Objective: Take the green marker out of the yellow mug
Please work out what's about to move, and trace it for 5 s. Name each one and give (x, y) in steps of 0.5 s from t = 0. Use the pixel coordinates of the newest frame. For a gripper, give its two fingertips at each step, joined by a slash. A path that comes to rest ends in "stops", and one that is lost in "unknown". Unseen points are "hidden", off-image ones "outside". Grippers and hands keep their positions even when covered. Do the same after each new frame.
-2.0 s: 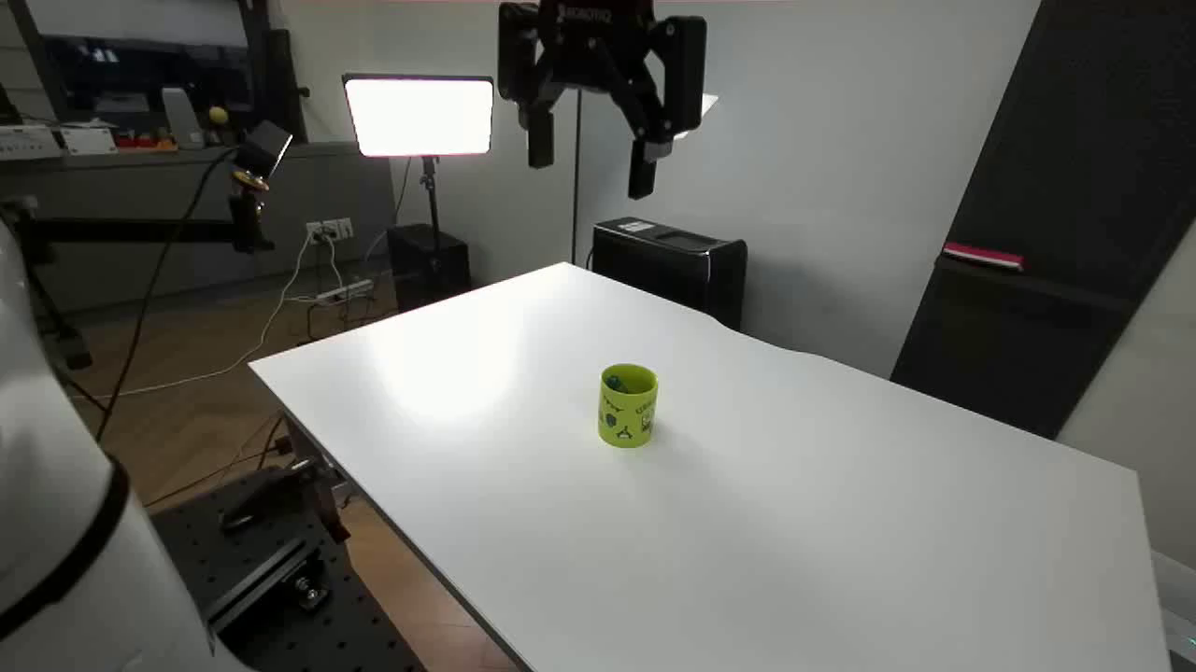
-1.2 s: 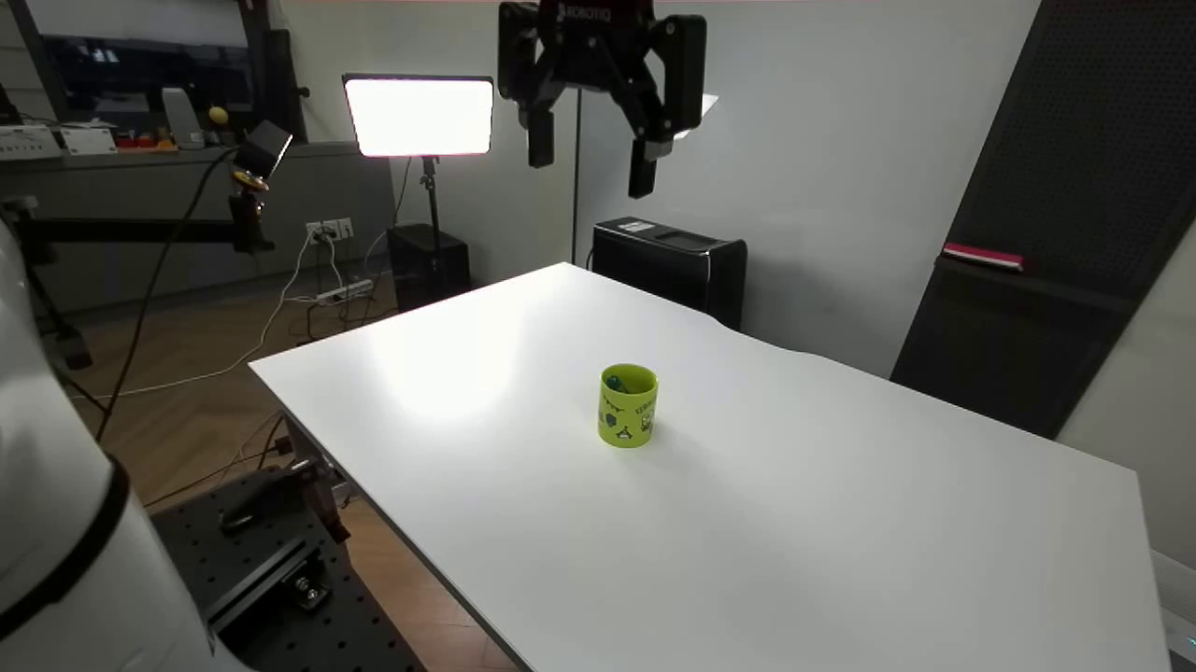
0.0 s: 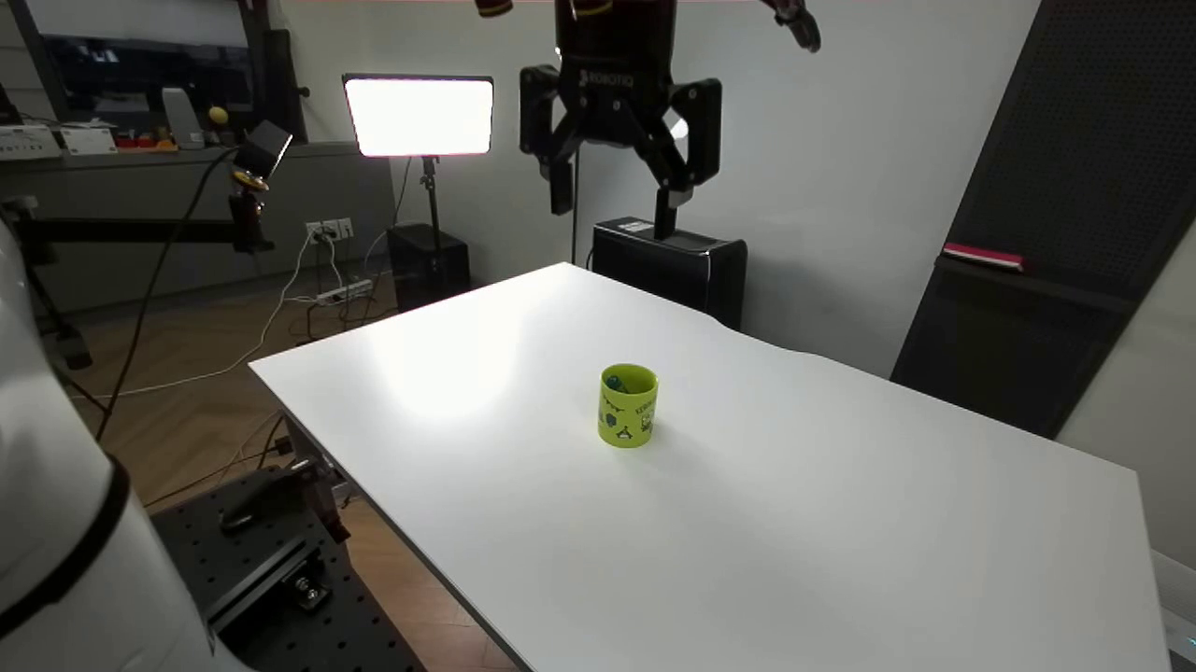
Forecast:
gripper: (661, 234)/(569, 212) (691, 288)/(601, 271) (697, 294)/(617, 282) (674, 313)/(601, 305) (653, 328)/(585, 320) (650, 333)/(583, 324) (650, 335)/(583, 326) (653, 350)/(586, 345) (657, 357)/(593, 354) (656, 368)/(594, 368) (658, 372)/(597, 374)

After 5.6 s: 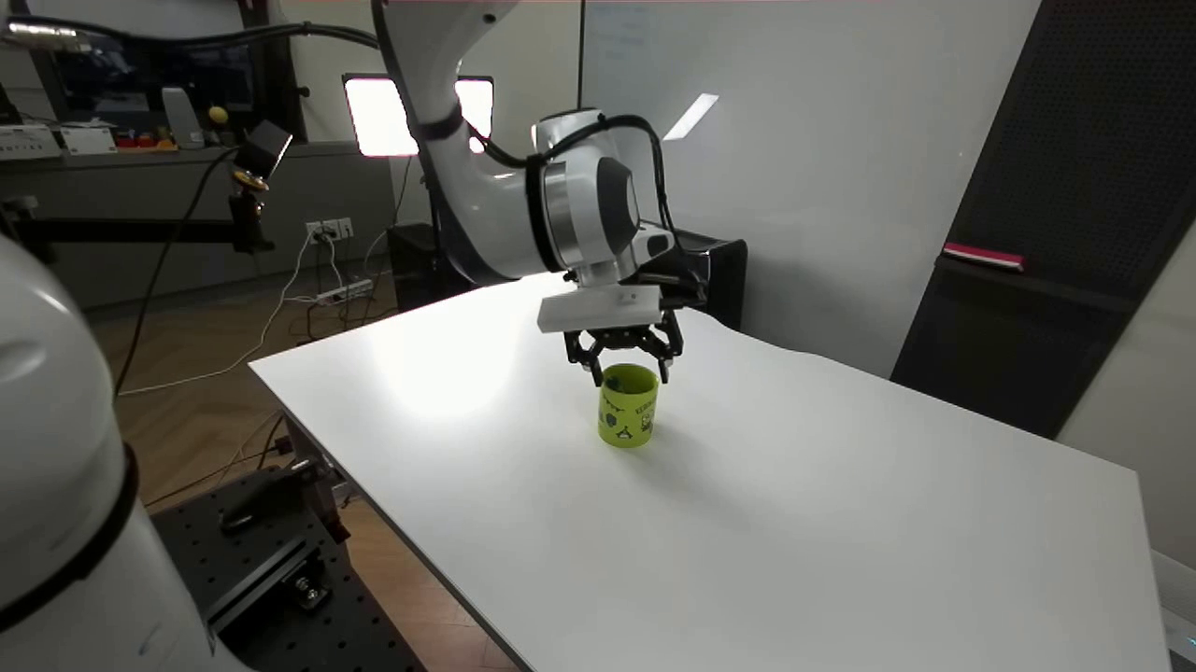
green marker: (624, 398) (624, 398) (625, 398) (629, 398) (638, 398) (647, 389) (656, 371) (664, 353) (651, 337) (627, 322) (600, 336)
yellow mug: (628, 405) (628, 405) (629, 405) (633, 405) (643, 405) (652, 405) (658, 405) stops
gripper: (662, 377)/(603, 380) (666, 380)/(606, 384) (666, 379)/(607, 384) (659, 380)/(613, 384) (645, 384)/(629, 386) (648, 383)/(634, 385) (668, 362)/(654, 364) (671, 342)/(656, 340) (677, 311)/(660, 309) (641, 299)/(625, 296) (605, 319)/(590, 316)

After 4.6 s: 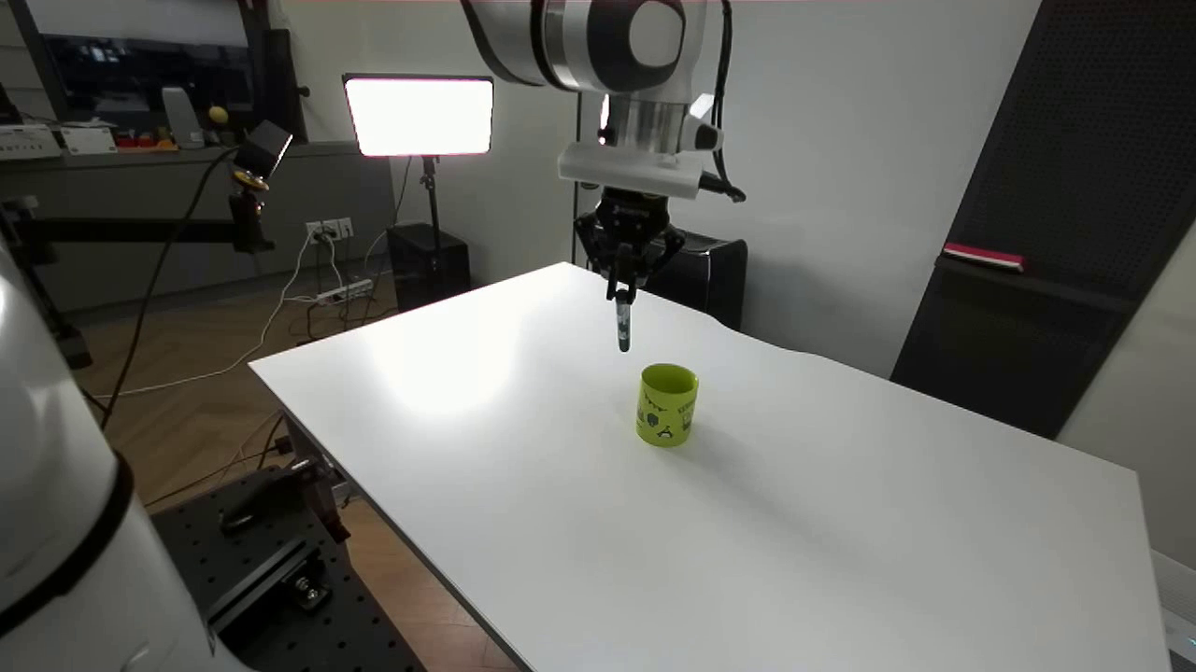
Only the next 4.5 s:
green marker: (622, 319) (594, 340) (578, 367) (579, 383) (573, 409) (549, 426) (549, 434) (551, 441) (545, 440) (540, 439)
gripper: (631, 300)/(615, 297) (601, 325)/(585, 323) (579, 359)/(564, 358) (590, 370)/(575, 371) (574, 409)/(559, 409) (551, 435)/(537, 434) (547, 447)/(524, 442) (583, 438)/(530, 425) (618, 403)/(559, 386) (626, 383)/(573, 362)

